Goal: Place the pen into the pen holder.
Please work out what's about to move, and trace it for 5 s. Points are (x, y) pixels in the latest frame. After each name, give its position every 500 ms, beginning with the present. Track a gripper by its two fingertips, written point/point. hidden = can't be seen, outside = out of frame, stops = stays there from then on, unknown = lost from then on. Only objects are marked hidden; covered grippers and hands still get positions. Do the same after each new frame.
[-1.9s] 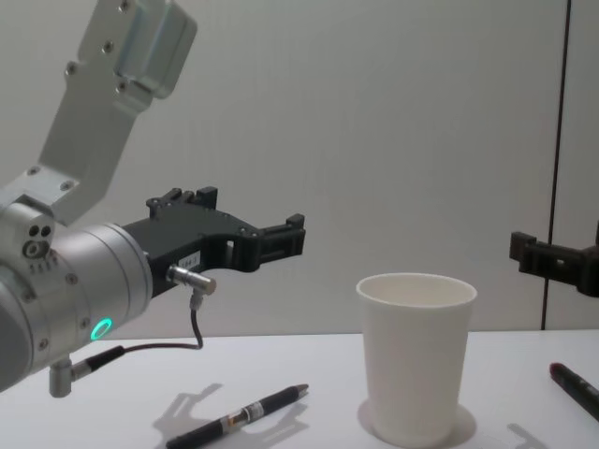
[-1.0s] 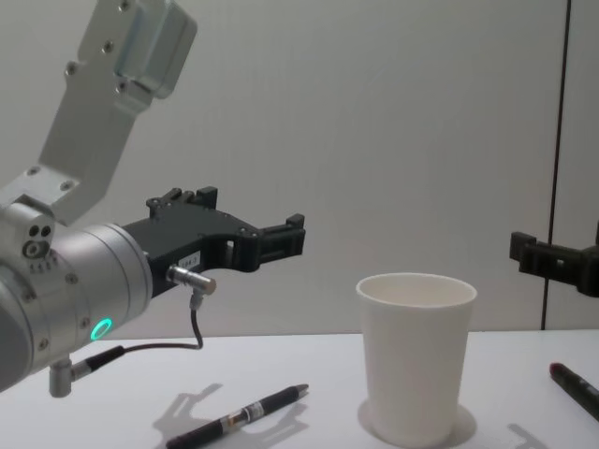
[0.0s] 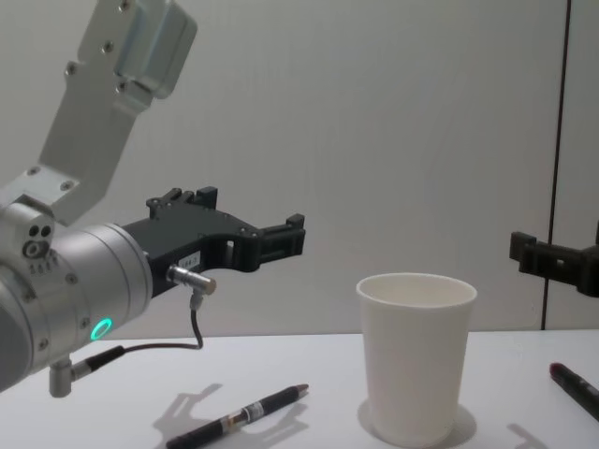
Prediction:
right gripper: (518, 245)/(597, 232) (518, 244)/(597, 231) (531, 242)/(597, 231) (548, 258)/(597, 251) (549, 301)/(597, 296) (538, 354)/(597, 345) (526, 380)/(597, 369) (527, 380)/(597, 369) (539, 380)/(591, 371) (553, 379)/(577, 372) (553, 378)/(572, 372)

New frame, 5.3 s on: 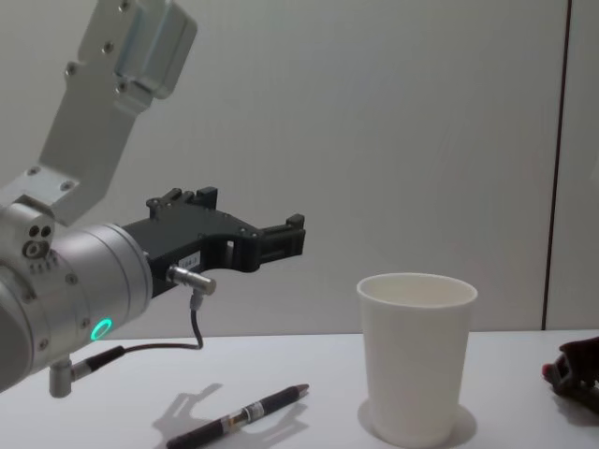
black marker with red ends: (594, 403) (593, 396) (590, 373) (575, 290) (559, 211) (539, 146) (519, 81) (480, 103) (436, 146) (425, 139) (414, 133)
right gripper: (553, 378)/(569, 371) (550, 369)/(566, 363) (544, 344)/(560, 337) (527, 252)/(543, 245) (510, 165)/(527, 158) (495, 96)/(512, 90) (480, 28)/(498, 22) (439, 51)/(457, 45) (392, 96)/(410, 92) (384, 87)/(403, 82) (376, 79)/(398, 73)

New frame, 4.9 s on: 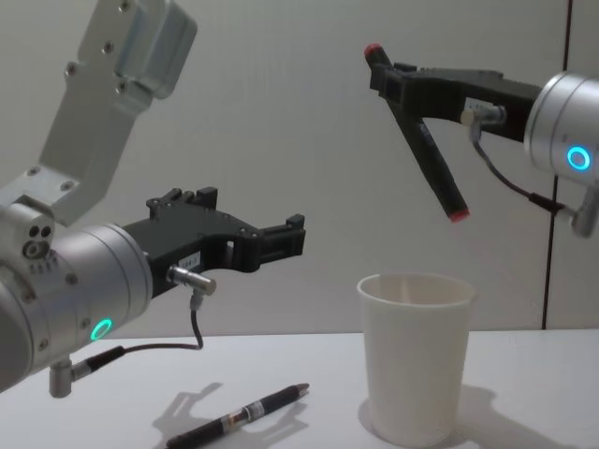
black marker with red ends: (416, 133) (412, 156) (408, 192) (409, 224) (413, 256) (415, 270) (413, 287) (410, 306) (406, 326) stops
white paper cup: (416, 357) (416, 357) (416, 357) (419, 358) (426, 359) (431, 361) stops
right gripper: (377, 80)/(398, 74) (374, 100)/(397, 94) (371, 136)/(393, 129) (370, 169)/(392, 162) (372, 202)/(394, 195) (373, 217)/(395, 209) (386, 206)/(424, 193) (402, 190)/(461, 171) (418, 174)/(497, 149) (522, 146)/(586, 119) (547, 176)/(597, 156)

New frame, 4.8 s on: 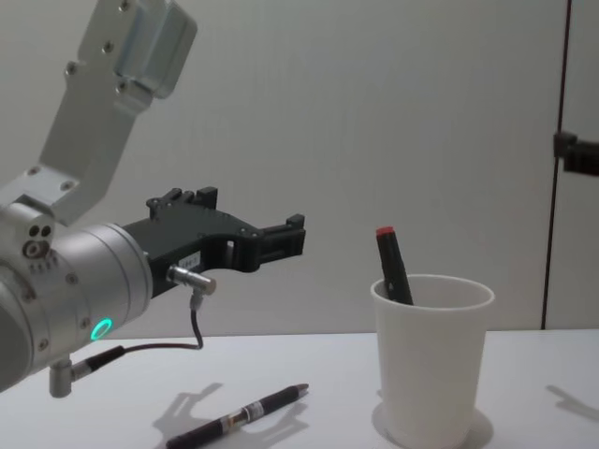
left gripper: (209, 197)/(297, 225) (209, 197)/(297, 225) (220, 229)/(305, 259) (231, 261)/(313, 293) (241, 293)/(321, 326) (232, 326)/(308, 359) (223, 336)/(296, 369) (209, 359)/(280, 394) (195, 383)/(265, 419) (191, 391)/(261, 428) (194, 397)/(257, 432)
right gripper: (561, 145)/(597, 122) (528, 224)/(597, 208) (525, 231)/(597, 216) (522, 238)/(597, 224) (518, 245)/(597, 232) stops

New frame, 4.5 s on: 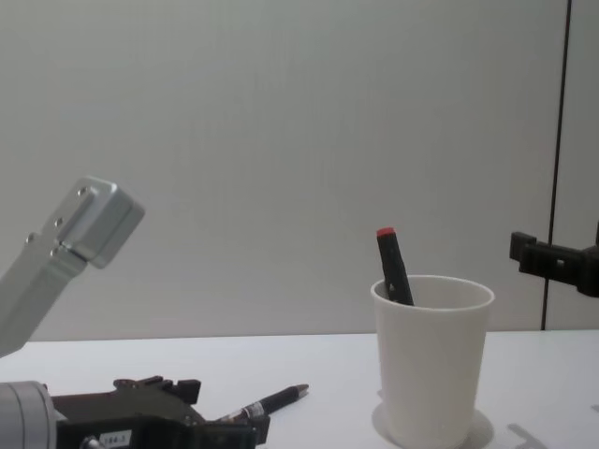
black ballpoint pen: (236, 419) (236, 419) (236, 419) (236, 419) (240, 424) (240, 424) (239, 421) (237, 342) (232, 233) (226, 122) (262, 171)
left gripper: (191, 391)/(261, 428) (194, 397)/(257, 432) (197, 404)/(254, 435) (202, 411)/(249, 436) (212, 419)/(228, 429) (212, 419)/(228, 429) (212, 416)/(228, 427) (211, 342)/(228, 350) (206, 236)/(225, 242) (199, 130)/(220, 133) (237, 178)/(256, 183)
right gripper: (518, 245)/(597, 232) (518, 245)/(597, 232) (518, 245)/(597, 232) (518, 245)/(597, 232) (518, 245)/(597, 232) (518, 245)/(597, 232) (518, 245)/(597, 232) (518, 245)/(597, 232) (518, 245)/(597, 232) (509, 234)/(594, 224) (464, 178)/(541, 188)

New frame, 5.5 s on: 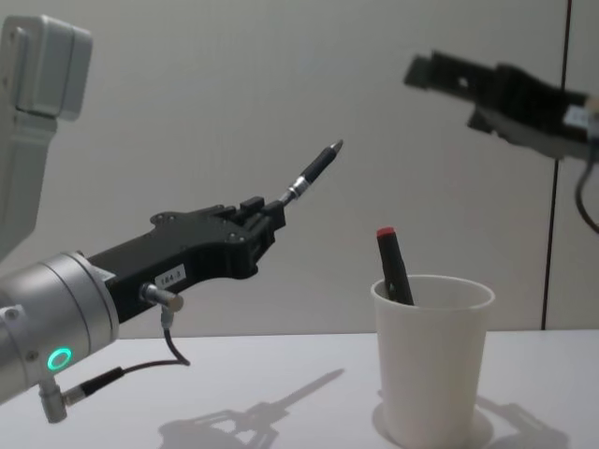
black ballpoint pen: (283, 201) (287, 158) (291, 136) (293, 130) stops
left gripper: (257, 208)/(277, 215) (261, 164)/(281, 171) (265, 140)/(285, 148) (267, 134)/(287, 142) stops
right gripper: (415, 72)/(477, 119) (389, 88)/(450, 140) (347, 101)/(409, 159) (307, 89)/(366, 157) (294, 80)/(345, 156) (290, 76)/(333, 157) (284, 70)/(325, 153) (282, 71)/(321, 150) (290, 87)/(315, 137) (299, 103)/(311, 122) (299, 103)/(311, 122)

